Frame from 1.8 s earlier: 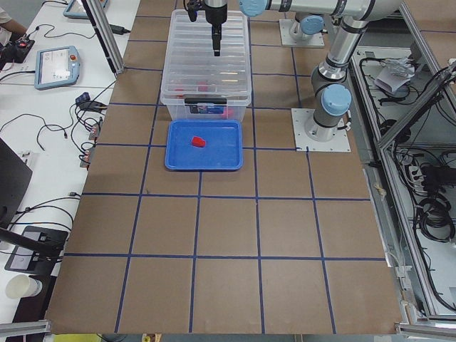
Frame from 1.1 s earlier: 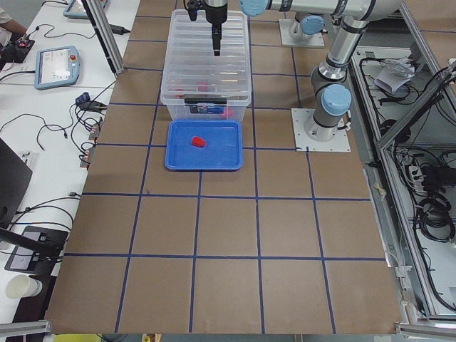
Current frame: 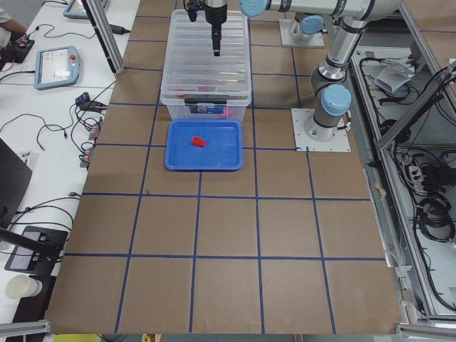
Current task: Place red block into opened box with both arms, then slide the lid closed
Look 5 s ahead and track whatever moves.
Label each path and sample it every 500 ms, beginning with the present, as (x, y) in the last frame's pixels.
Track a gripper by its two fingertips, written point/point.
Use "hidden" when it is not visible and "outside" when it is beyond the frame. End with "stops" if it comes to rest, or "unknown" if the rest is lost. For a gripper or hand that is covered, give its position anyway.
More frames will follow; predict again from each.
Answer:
clear ribbed plastic lid: (207, 51) (207, 51) (207, 50) (207, 47) (208, 39) (209, 26) (209, 24) stops
robot's left gripper: (217, 57)/(217, 42) (217, 57)/(217, 43) (215, 59)/(215, 45) (214, 78)/(212, 63) (202, 112)/(201, 94) (192, 132)/(195, 114) (193, 148)/(198, 131) (198, 150)/(203, 134) (200, 151)/(204, 135) (198, 148)/(202, 135) (196, 144)/(198, 138)
robot's right gripper: (209, 8)/outside (208, 13)/(211, 4) (209, 16)/(211, 6) (209, 15)/(211, 4) (207, 9)/outside (208, 3)/outside outside outside outside outside outside

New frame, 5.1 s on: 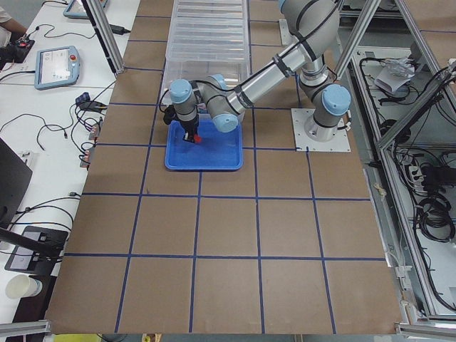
red block: (194, 138) (195, 111) (196, 84) (198, 79) (199, 88) hidden hidden hidden hidden hidden hidden
robot's left gripper: (193, 143)/(196, 137) (186, 126)/(188, 120) (191, 81)/(192, 75) (197, 82)/(198, 77) (202, 97)/(202, 92) (205, 105)/(205, 100) (199, 103)/(200, 90) (197, 81)/(198, 67) (204, 58)/(205, 43) (207, 49)/(210, 35) (213, 56)/(216, 42)

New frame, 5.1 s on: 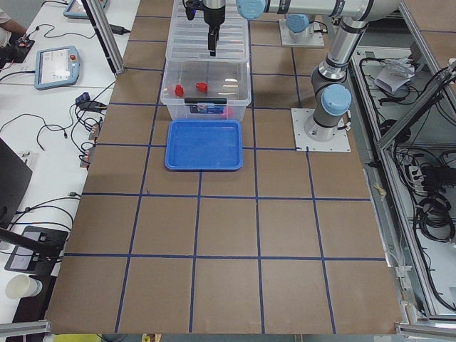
clear ribbed plastic lid: (209, 21) (209, 23) (209, 24) (209, 30) (208, 39) (208, 46) (207, 51) stops
robot's right gripper: outside outside outside outside (208, 3)/outside (207, 10)/(211, 0) (207, 13)/(211, 3) (206, 11)/(209, 2) outside outside outside

